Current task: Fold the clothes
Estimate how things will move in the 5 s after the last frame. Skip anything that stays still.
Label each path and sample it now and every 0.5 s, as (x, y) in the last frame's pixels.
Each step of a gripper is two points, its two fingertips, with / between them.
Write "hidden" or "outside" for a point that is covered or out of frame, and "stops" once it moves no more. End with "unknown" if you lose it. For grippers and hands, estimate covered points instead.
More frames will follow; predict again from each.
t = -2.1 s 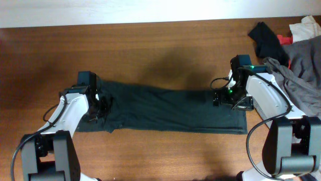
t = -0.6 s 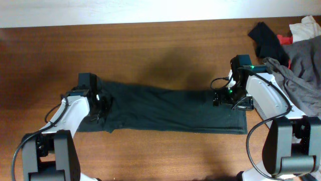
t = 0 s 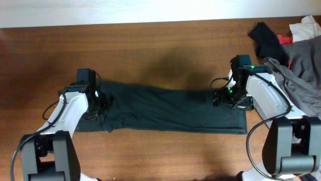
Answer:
robot's left gripper: (100, 111)/(100, 111) (92, 113)/(92, 113) (80, 115)/(83, 114) (73, 116)/(84, 112) (80, 118)/(94, 113) (78, 124)/(91, 117) (80, 125)/(92, 119) (87, 126)/(88, 125) (79, 122)/(84, 119) (85, 122)/(93, 117) (88, 123)/(93, 120)

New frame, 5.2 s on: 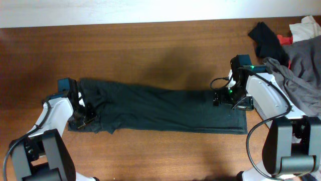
robot's left gripper: (90, 123)/(92, 121) (85, 124)/(88, 123) (86, 124)/(93, 120) (90, 123)/(91, 123) (89, 121)/(89, 121) (81, 124)/(81, 124) (76, 120)/(78, 119) (69, 105)/(77, 101) (83, 87)/(88, 84) (102, 97)/(105, 96) (93, 102)/(95, 101)
robot's right gripper: (215, 105)/(238, 108) (215, 105)/(238, 108) (215, 105)/(238, 108) (215, 105)/(238, 108) (215, 105)/(238, 108) (215, 105)/(238, 108) (215, 105)/(238, 108) (215, 105)/(238, 108) (215, 104)/(238, 107) (210, 98)/(232, 102) (205, 101)/(226, 104)

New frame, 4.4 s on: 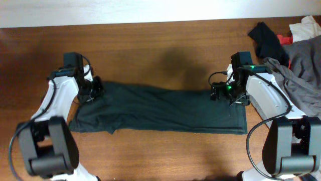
robot's left gripper: (100, 95)/(103, 93) (94, 102)/(96, 101) (90, 105)/(91, 104) (65, 78)/(70, 75) (38, 87)/(45, 81) stops
robot's right gripper: (211, 98)/(233, 101) (206, 100)/(228, 104) (180, 105)/(199, 101) (142, 130)/(153, 112) (115, 140)/(122, 119) (111, 137)/(115, 122) (103, 141)/(109, 126) (104, 137)/(108, 126) (104, 125)/(104, 125) (95, 138)/(102, 122) (101, 130)/(104, 122)

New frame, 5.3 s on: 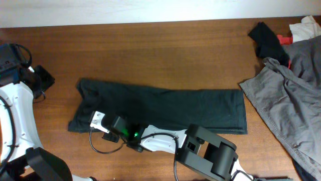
robot's left gripper: (40, 89)/(48, 82) (40, 89)/(48, 82) (41, 89)/(48, 82) (41, 89)/(49, 82) (40, 87)/(47, 81) (40, 87)/(47, 81) (40, 87)/(47, 81) (64, 78)/(70, 75) (91, 106)/(98, 103) (103, 112)/(109, 109) (103, 111)/(110, 108)
robot's right gripper: (102, 122)/(102, 122) (99, 102)/(99, 102) (122, 100)/(129, 90) (118, 107)/(124, 97) (94, 120)/(95, 118) (98, 115)/(99, 112) (111, 88)/(119, 80) (131, 88)/(143, 77) (144, 88)/(155, 81) (134, 95)/(143, 87) (129, 102)/(137, 92)

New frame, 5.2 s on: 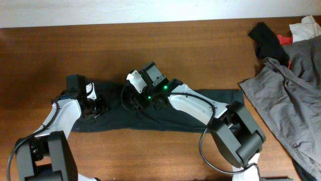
robot's left gripper: (103, 110)/(110, 107) (103, 109)/(108, 107) (103, 109)/(107, 107) (104, 109)/(106, 107) (108, 108)/(108, 108) (99, 98)/(99, 98) (94, 104)/(94, 104) (93, 120)/(93, 120) (88, 130)/(88, 130) (85, 123)/(85, 122) (86, 107)/(86, 107)
robot's right gripper: (129, 103)/(138, 93) (129, 104)/(138, 94) (129, 100)/(135, 93) (130, 101)/(135, 96) (133, 99)/(134, 98) (136, 104)/(137, 103) (135, 115)/(135, 114) (135, 123)/(135, 123) (131, 129)/(131, 129) (132, 121)/(132, 121) (134, 111)/(136, 110)

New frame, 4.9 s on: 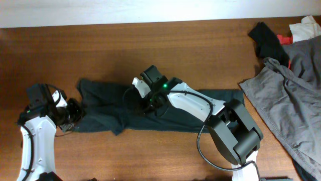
robot's left gripper: (84, 112)/(84, 111) (102, 98)/(103, 98) (108, 89)/(108, 89) (112, 90)/(117, 87) (105, 73)/(117, 66) (107, 84)/(111, 83) (106, 87)/(118, 84) (108, 88)/(122, 88) (106, 88)/(116, 88) (110, 90)/(113, 90) (107, 92)/(107, 92)
robot's right gripper: (134, 112)/(135, 111) (135, 113)/(136, 112) (138, 116)/(139, 115) (139, 116)/(140, 115) (150, 109)/(154, 107) (191, 94)/(212, 91) (198, 93)/(221, 92) stops

